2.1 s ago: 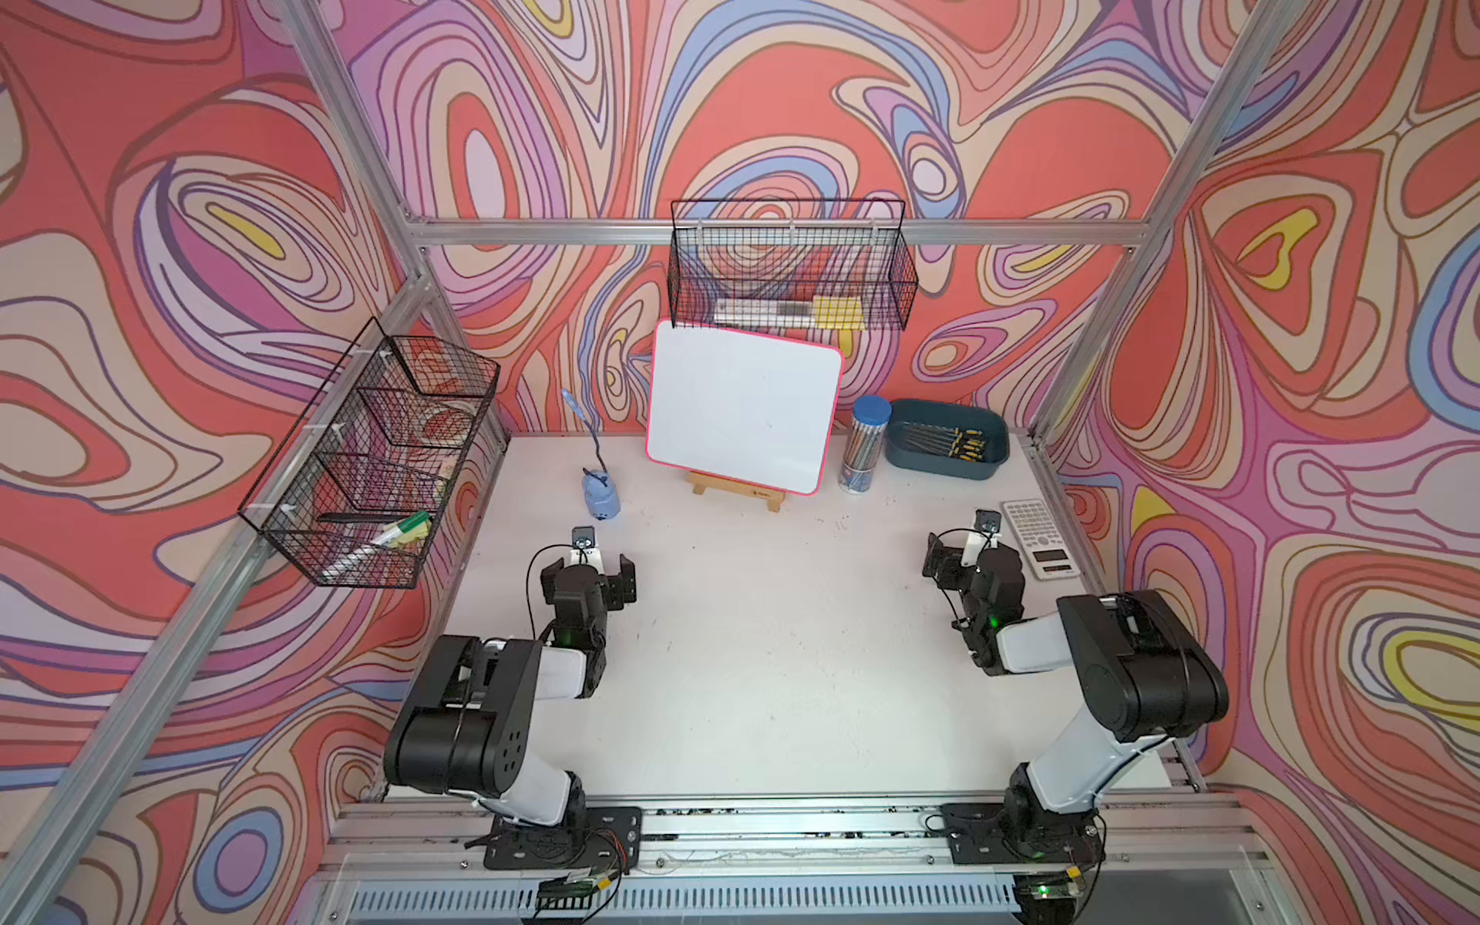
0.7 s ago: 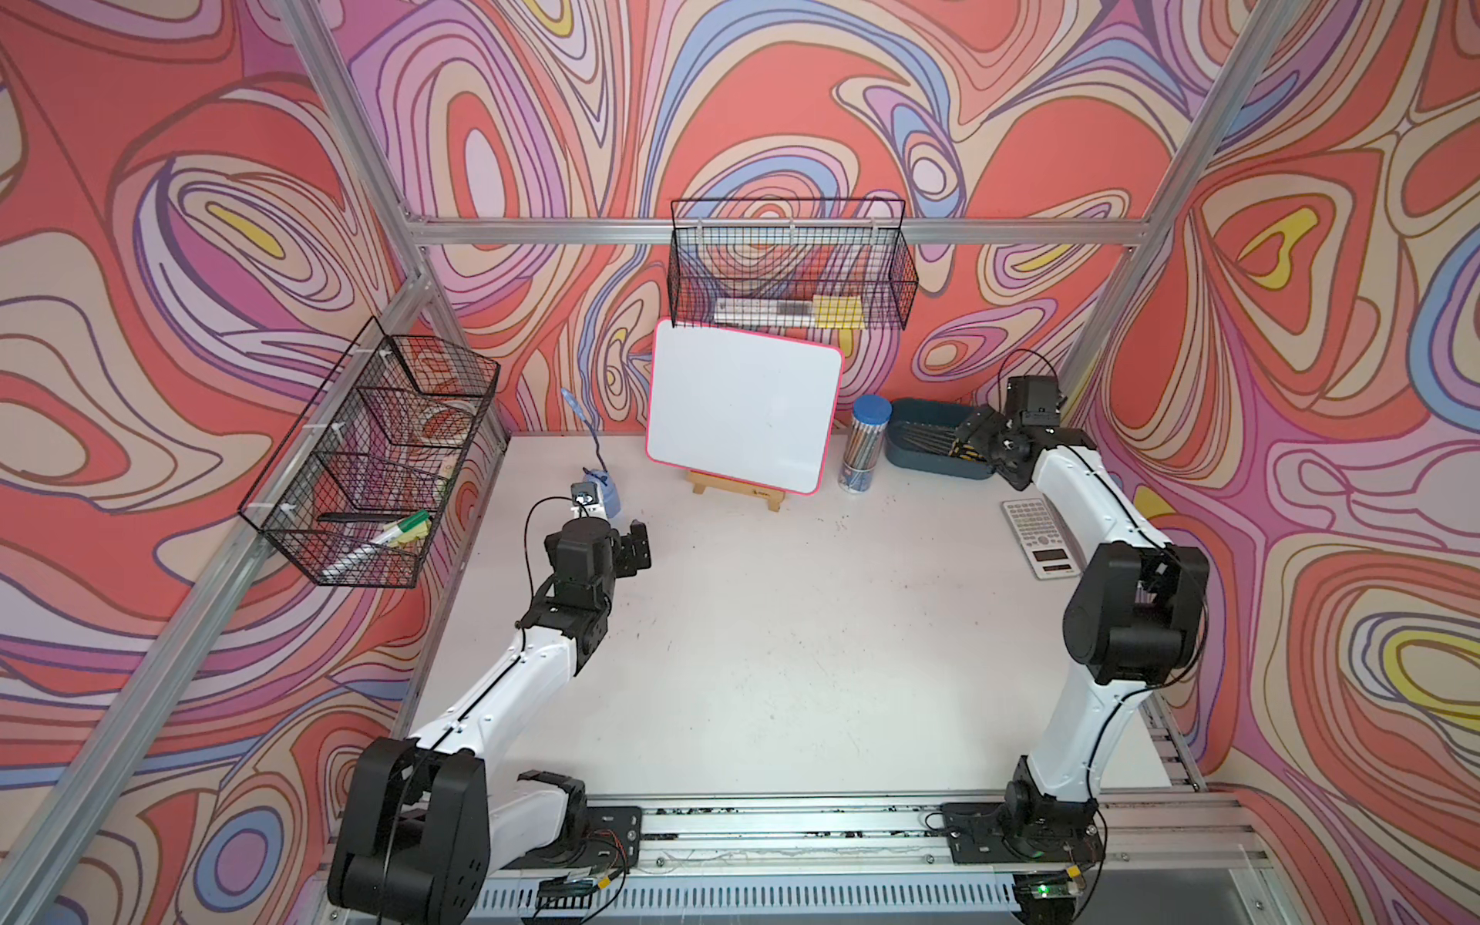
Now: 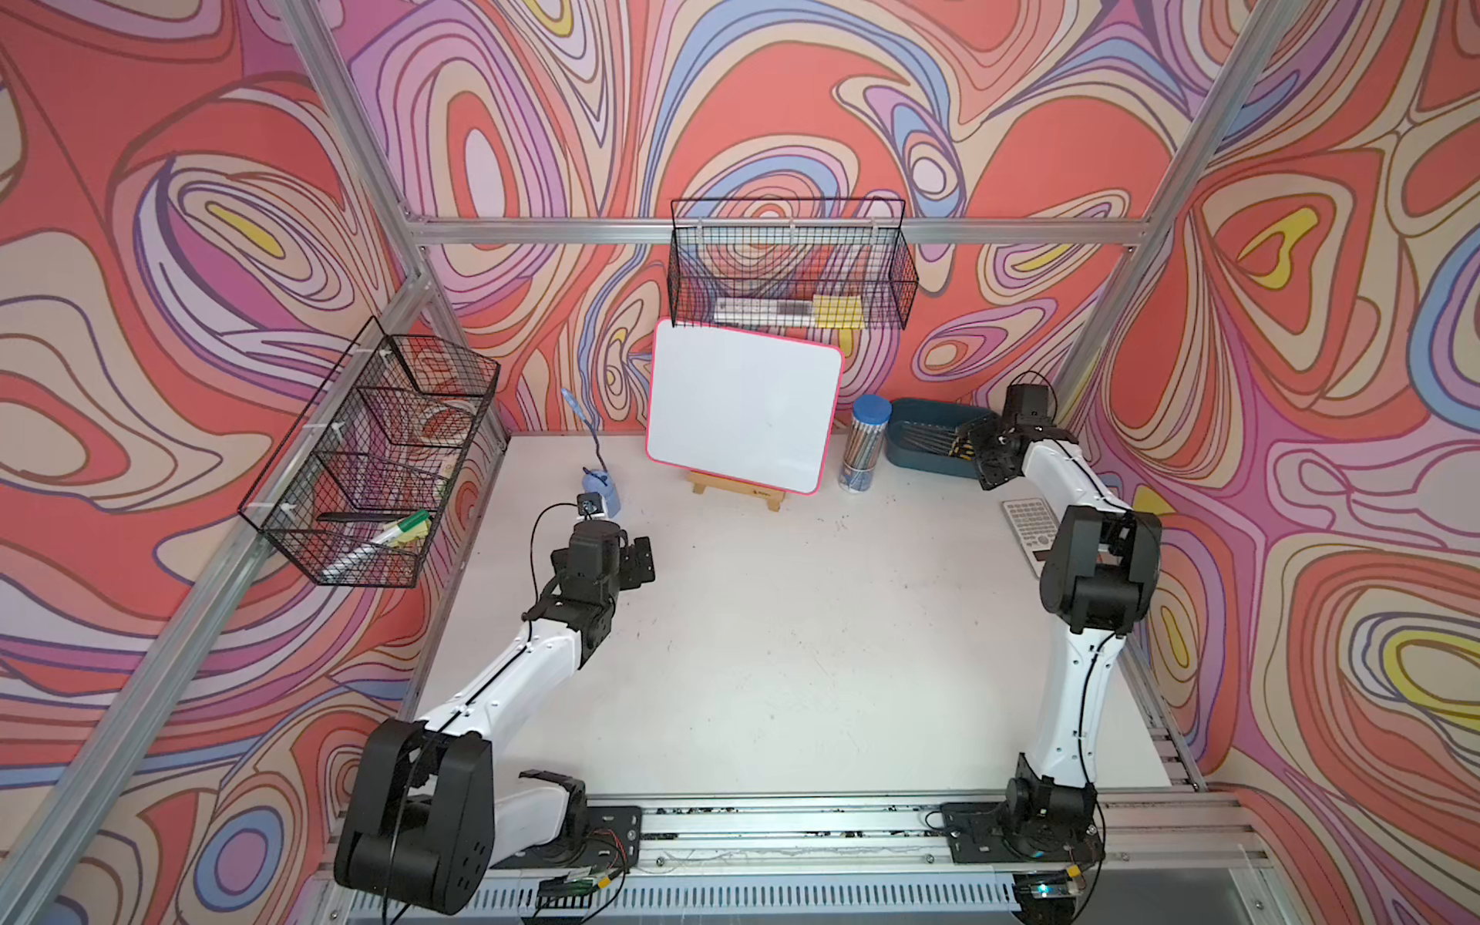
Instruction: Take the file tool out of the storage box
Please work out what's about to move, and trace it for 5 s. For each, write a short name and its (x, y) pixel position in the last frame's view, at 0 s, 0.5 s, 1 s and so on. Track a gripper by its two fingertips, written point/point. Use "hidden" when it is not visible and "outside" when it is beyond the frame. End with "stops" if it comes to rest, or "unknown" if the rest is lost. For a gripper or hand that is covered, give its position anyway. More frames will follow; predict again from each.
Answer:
teal storage box: (946, 437) (946, 437) (946, 437) (943, 437) (938, 445) (932, 470) (923, 502) (915, 535) (838, 573) (759, 569) (721, 569)
file with yellow-black handle: (941, 446) (941, 446) (941, 446) (939, 447) (934, 460) (926, 484) (916, 513) (906, 542) (824, 584) (742, 580) (705, 581)
file with yellow-black handle: (941, 442) (941, 442) (941, 442) (939, 443) (934, 456) (927, 483) (919, 514) (911, 544) (831, 584) (749, 580) (713, 581)
file with yellow-black handle: (941, 439) (941, 439) (941, 439) (939, 441) (934, 454) (928, 481) (921, 513) (915, 544) (838, 584) (756, 580) (719, 581)
file with yellow-black handle: (943, 437) (943, 437) (943, 437) (941, 438) (936, 452) (931, 480) (926, 512) (921, 544) (845, 584) (763, 580) (726, 581)
robot's left gripper: (583, 550)/(640, 539) (586, 557)/(642, 545) (591, 560)/(646, 548) (592, 555)/(647, 543) (592, 554)/(648, 544) (592, 554)/(648, 545) (592, 554)/(648, 545) (595, 550)/(651, 540) (599, 535)/(655, 526) (598, 551)/(654, 543) (613, 555)/(668, 549)
robot's right gripper: (964, 435)/(980, 472) (962, 435)/(972, 465) (956, 447)/(964, 473) (953, 459)/(957, 473) (960, 473)/(963, 479) (982, 488)/(984, 491) (989, 500)/(992, 502) (970, 533)/(974, 535) (878, 569)/(881, 569) (793, 551)/(796, 552) (755, 554)/(763, 556)

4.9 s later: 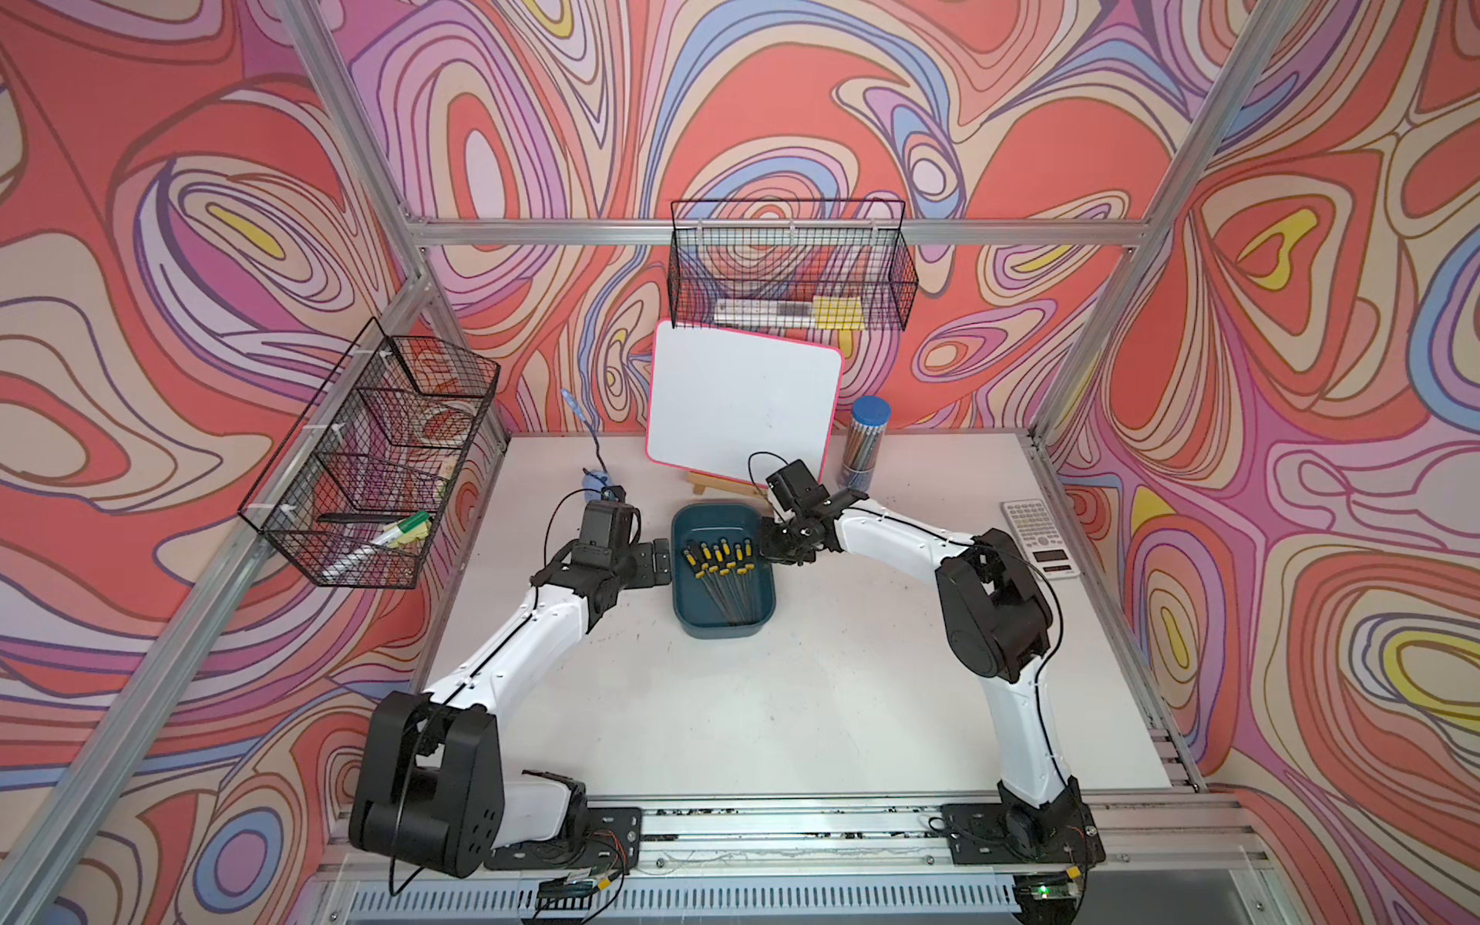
teal storage box: (721, 569) (721, 571) (721, 572) (721, 573) (721, 573) (721, 573) (721, 573) (721, 573) (719, 571) (703, 576) (696, 585)
file with yellow-black handle: (705, 580) (705, 581) (705, 582) (706, 583) (707, 583) (708, 580) (705, 557) (800, 546) (835, 583) (812, 587) (784, 599)
robot's left gripper: (609, 556)/(664, 550) (613, 555)/(667, 548) (574, 556)/(627, 536) (583, 559)/(634, 538) (585, 560)/(635, 538) (585, 565)/(636, 544) (598, 571)/(649, 552) (648, 572)/(686, 561) (673, 567)/(678, 566) (659, 570)/(662, 569) (651, 574)/(655, 573)
robot's right gripper: (759, 552)/(762, 553) (740, 520)/(760, 520) (683, 554)/(698, 547) (683, 571)/(696, 565) (684, 575)/(697, 569) (694, 569)/(699, 566) (689, 535)/(694, 533) (787, 505)/(793, 505) (825, 549)/(830, 549) (803, 557)/(808, 558) (776, 571)/(782, 572)

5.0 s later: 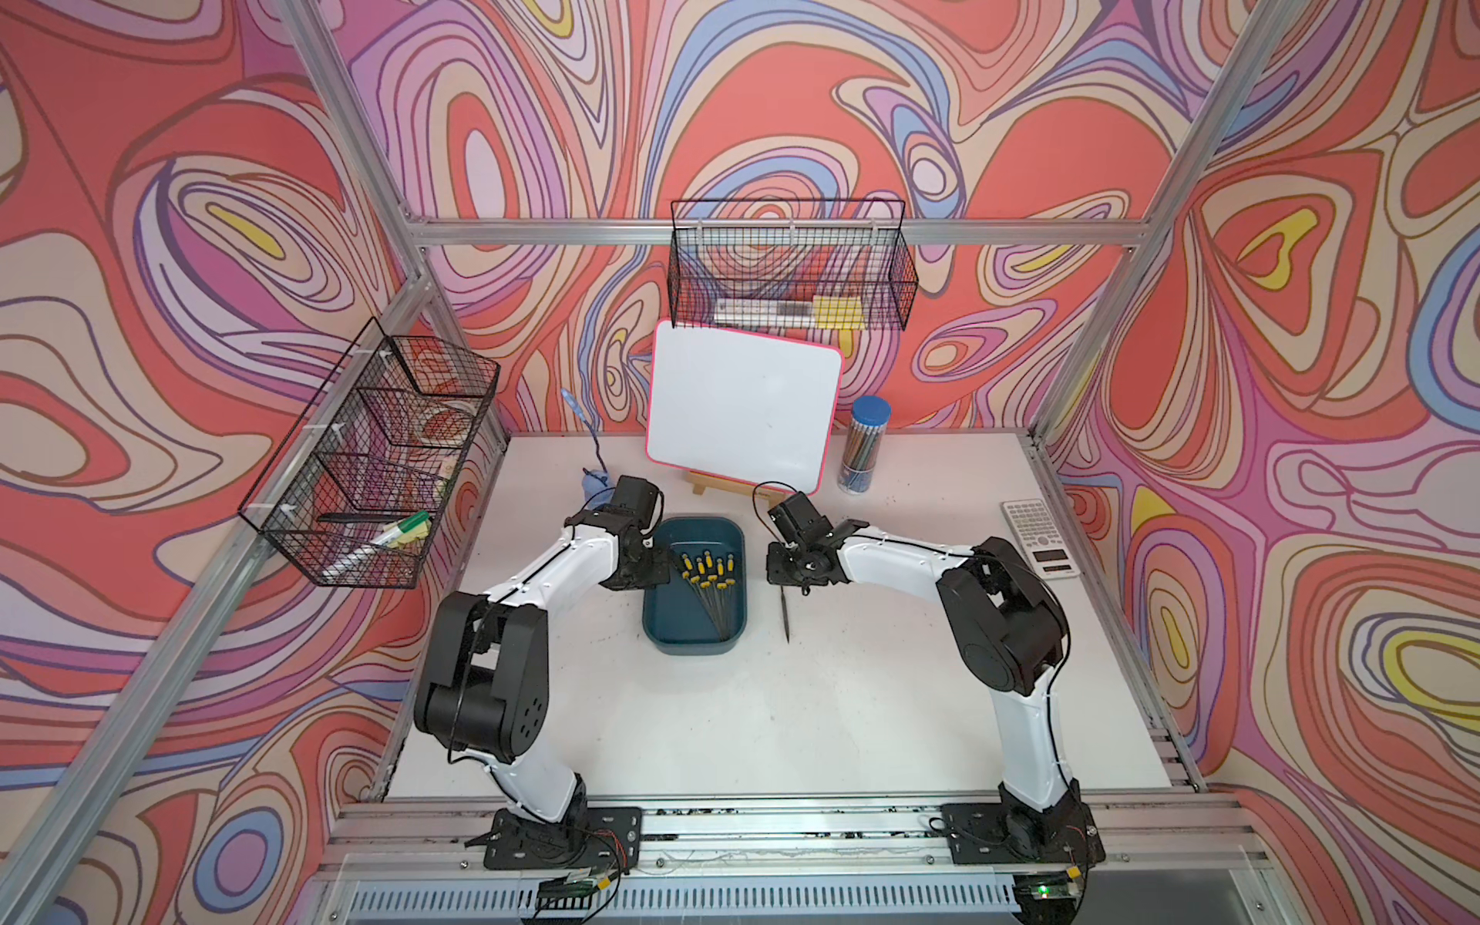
file with yellow-black handle: (698, 590) (698, 590) (698, 590) (698, 590) (697, 590) (696, 589) (694, 586) (718, 585) (785, 590) (803, 597) (797, 605)
robot's left gripper: (651, 574)/(655, 573) (645, 575)/(661, 573) (631, 542)/(649, 538) (605, 560)/(622, 553) (605, 561)/(623, 554) (608, 562)/(625, 554) (608, 562)/(625, 555) (609, 562)/(626, 555) (628, 571)/(645, 565) stops
robot's right gripper: (776, 571)/(782, 572) (774, 571)/(789, 572) (746, 538)/(764, 535) (669, 541)/(679, 535) (665, 559)/(674, 554) (668, 564)/(678, 558) (670, 565)/(675, 562) (666, 525)/(671, 524) (796, 538)/(801, 539) (798, 569)/(803, 571) (793, 572)/(804, 575)

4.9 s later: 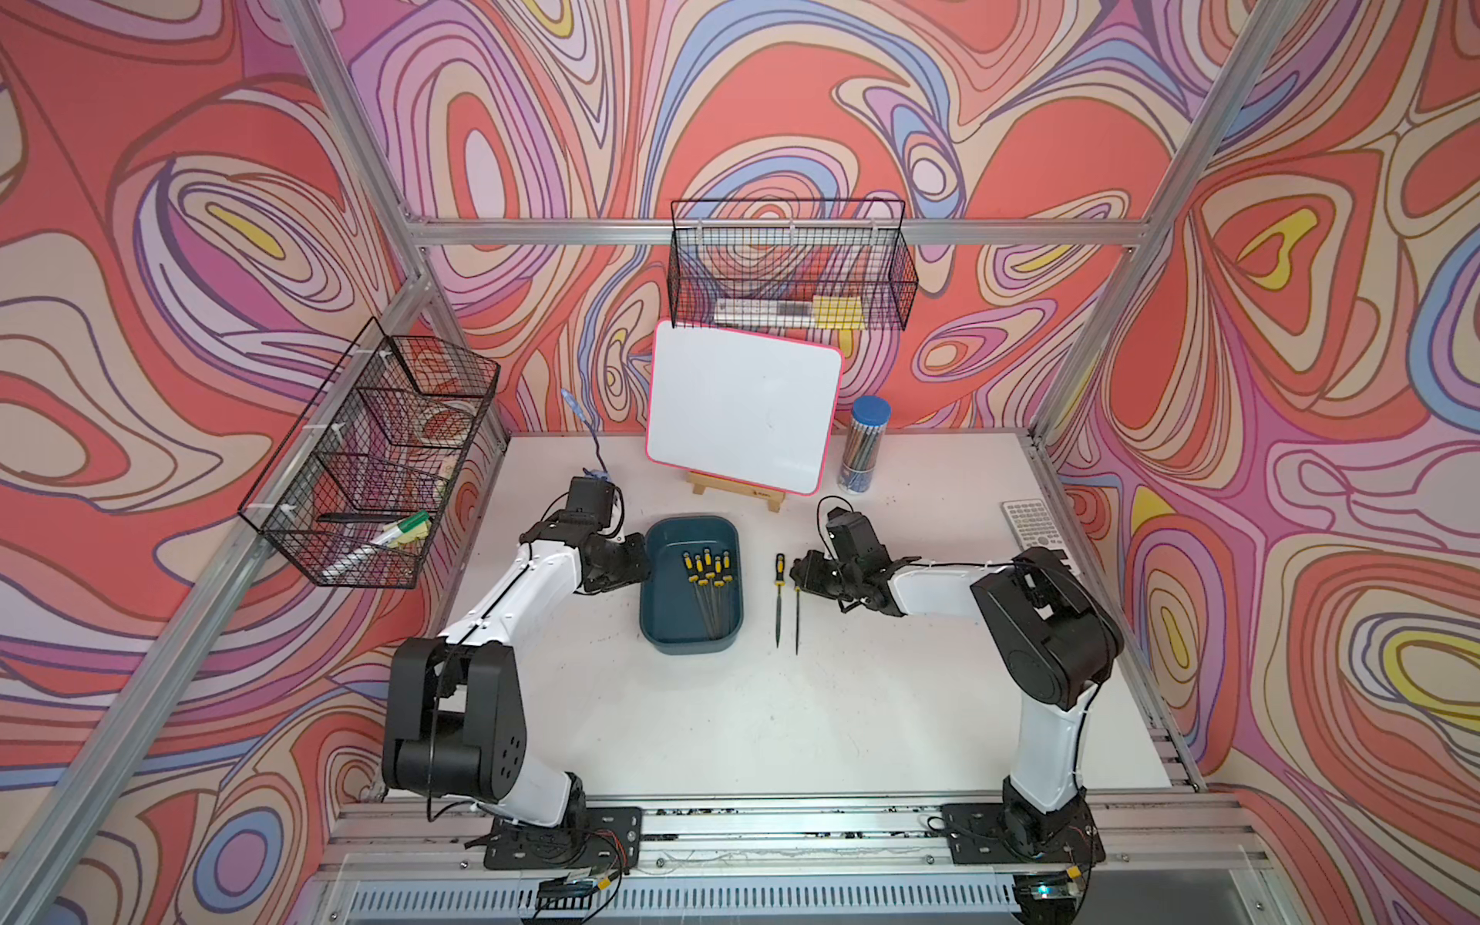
robot's right gripper: (793, 573)/(802, 576) (802, 572)/(813, 574) (808, 571)/(813, 573) (811, 570)/(822, 575) (822, 571)/(835, 574) (797, 567)/(809, 568) (802, 564)/(809, 564) (787, 566)/(794, 567) (784, 562)/(805, 565) (684, 528)/(703, 523) (680, 557)/(697, 552)

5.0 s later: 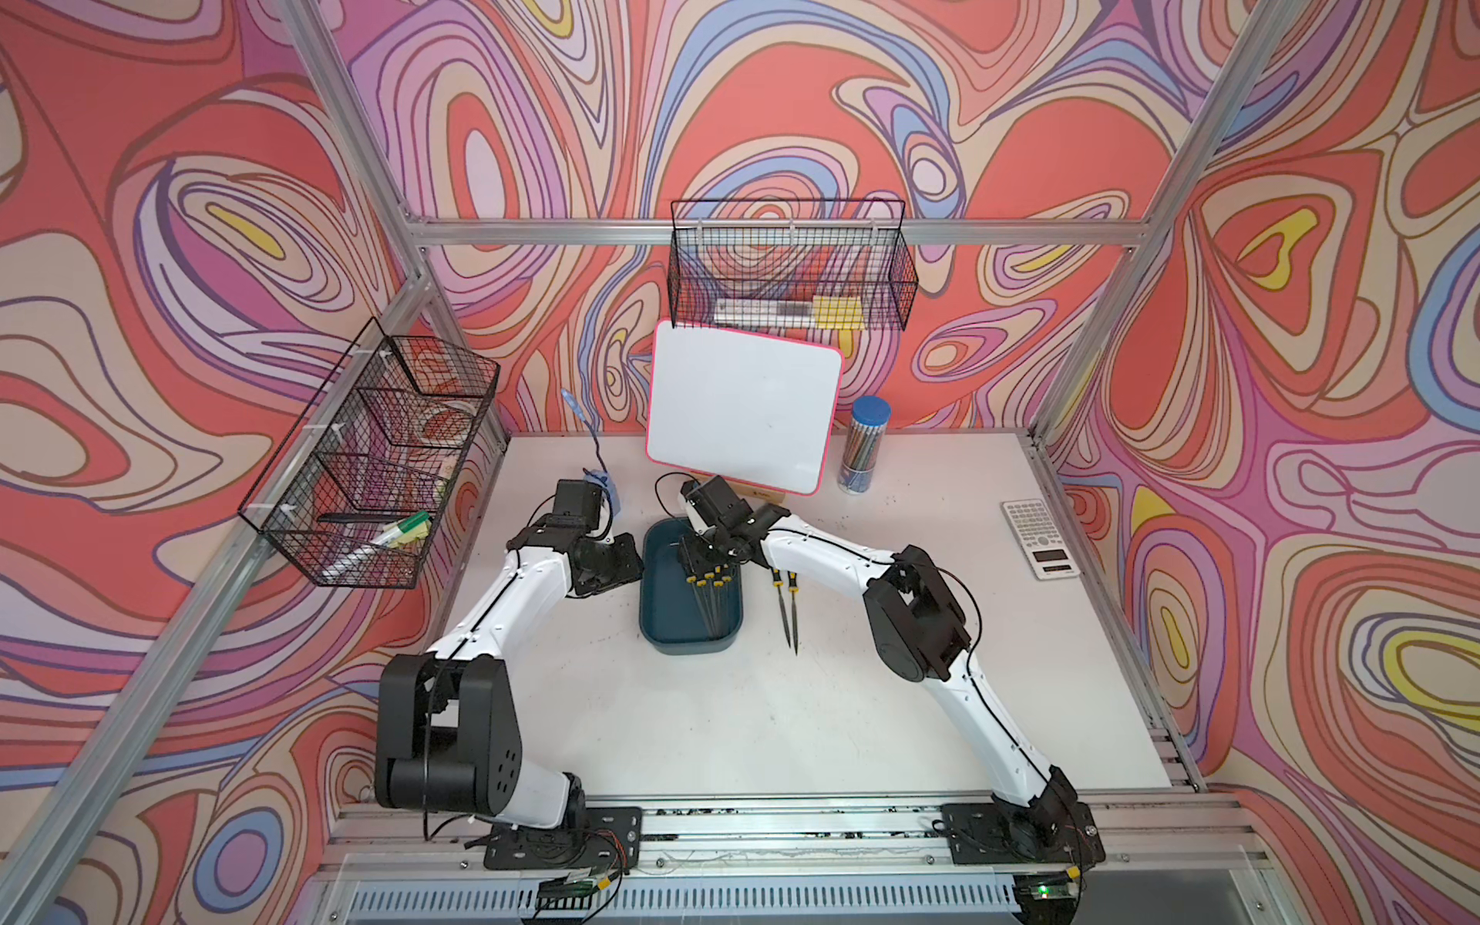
file with yellow-black handle: (698, 594) (698, 594) (698, 593) (698, 590) (706, 543) (791, 577) (819, 608) (817, 613) (813, 607) stops
robot's right gripper: (680, 557)/(697, 552) (676, 560)/(692, 554) (672, 565)/(688, 559) (676, 565)/(683, 563) (678, 527)/(684, 526) (787, 514)/(794, 514) (810, 569)/(817, 569) (809, 575)/(816, 576) (806, 569)/(813, 570) (799, 564)/(820, 566) (706, 513)/(726, 508)

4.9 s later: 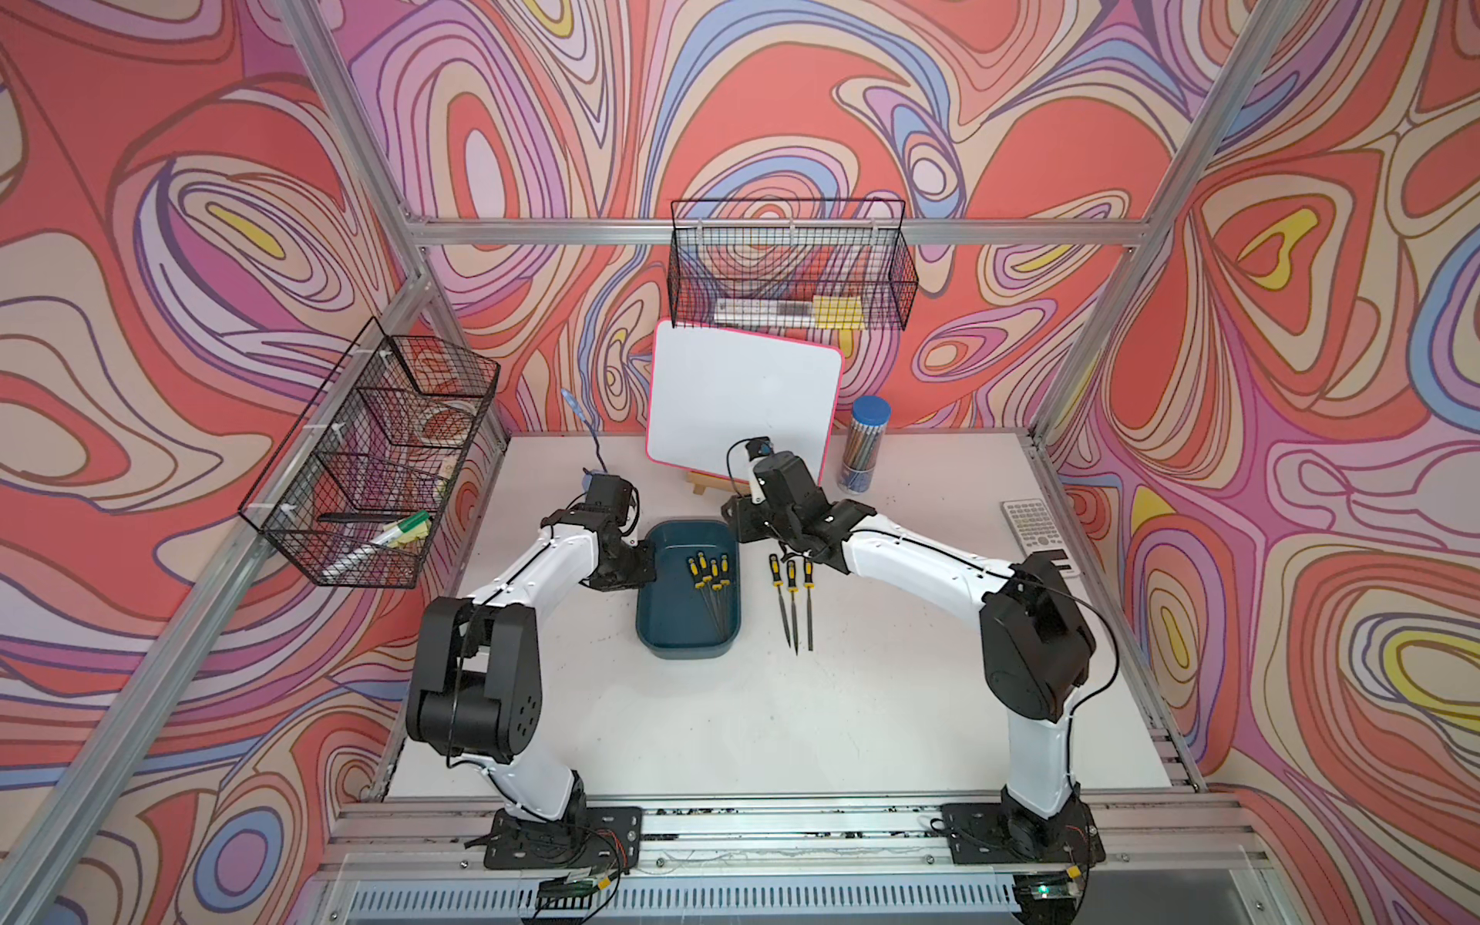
file with yellow-black handle: (705, 592) (705, 597) (705, 597) (704, 598) (701, 597) (719, 572) (823, 595) (832, 601) stops
robot's right gripper: (725, 511)/(745, 508) (682, 570)/(701, 564) (681, 578)/(699, 572) (675, 580)/(692, 575) (677, 580)/(684, 577) (698, 515)/(705, 515) (820, 551)/(827, 553) (829, 564)/(836, 565) (824, 563)/(835, 565) (807, 547)/(823, 549) (698, 536)/(714, 532)

